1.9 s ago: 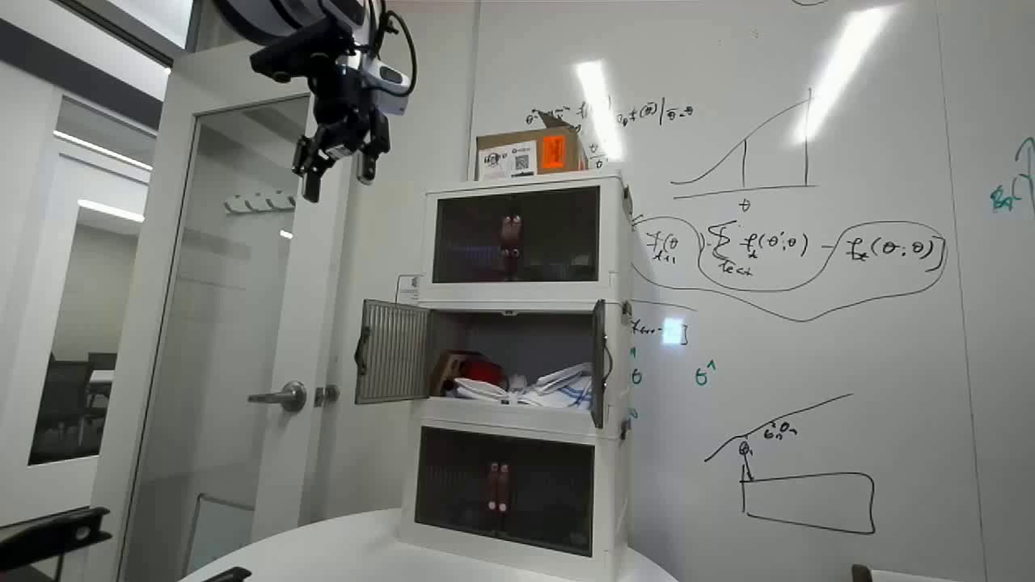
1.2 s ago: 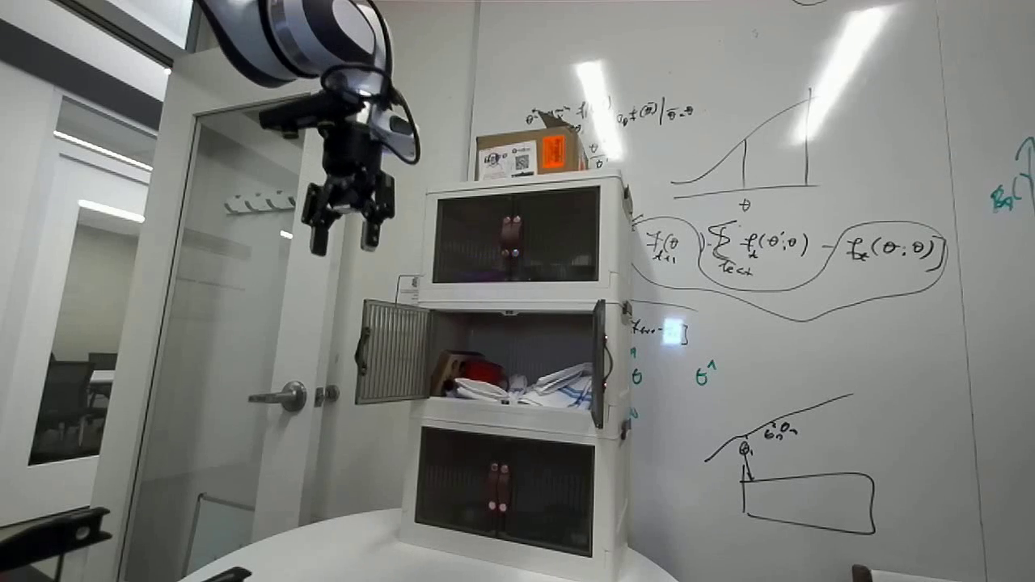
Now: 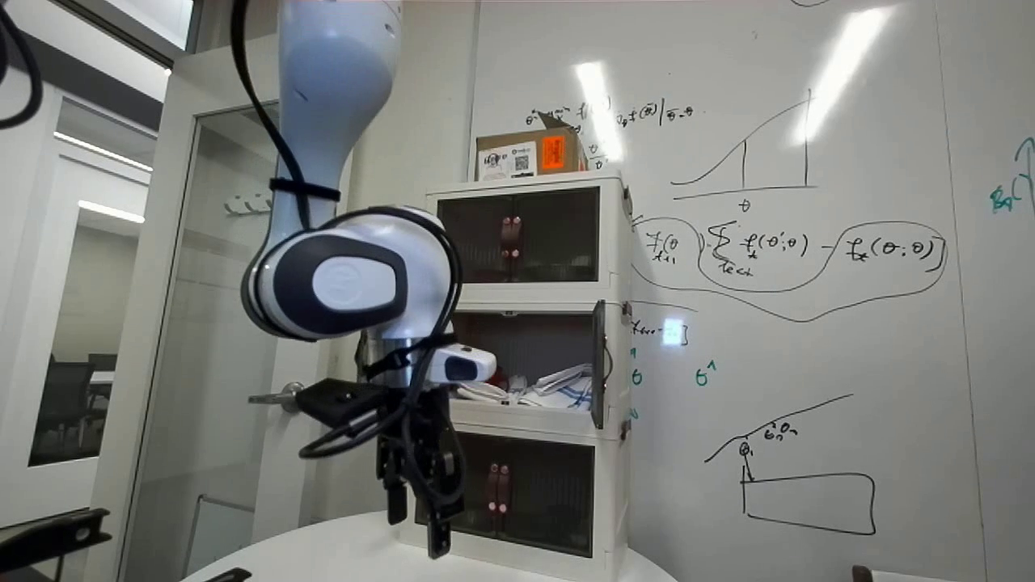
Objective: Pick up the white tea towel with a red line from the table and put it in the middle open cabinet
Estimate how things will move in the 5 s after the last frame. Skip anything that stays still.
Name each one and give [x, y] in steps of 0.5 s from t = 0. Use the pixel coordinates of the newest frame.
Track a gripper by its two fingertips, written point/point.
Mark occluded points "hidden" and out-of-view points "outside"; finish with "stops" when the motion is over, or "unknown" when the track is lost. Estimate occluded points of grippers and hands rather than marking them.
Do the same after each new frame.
white tea towel with red line: hidden hidden hidden hidden hidden hidden hidden hidden [474, 533] [479, 440] [495, 375]
gripper: [442, 559]/[400, 528] outside outside outside outside outside outside outside [468, 517]/[466, 514] [460, 415]/[458, 413] [494, 352]/[492, 351]

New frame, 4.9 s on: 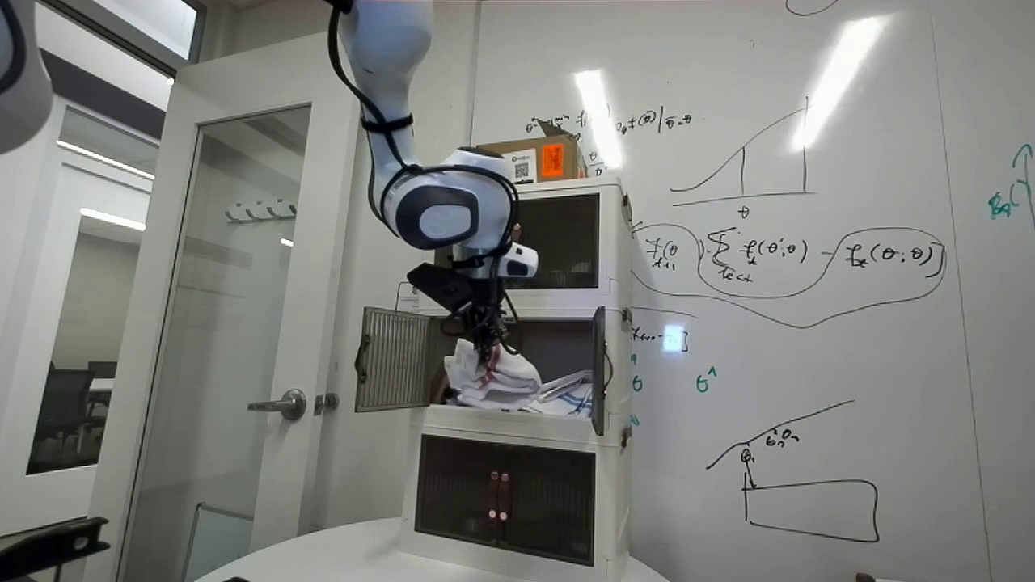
white tea towel with red line: [490, 375] [510, 374] [529, 372] [533, 376] [531, 381] [536, 385] [543, 389] [547, 392] stops
gripper: [483, 361]/[481, 359] [520, 351]/[517, 350] [524, 355]/[522, 353] [528, 360]/[525, 359] [510, 365]/[508, 364] [537, 372]/[535, 371] [546, 373]/[543, 372] [555, 380]/[545, 376] [559, 386]/[533, 372] [554, 377]/[523, 360] [543, 389]/[505, 374]

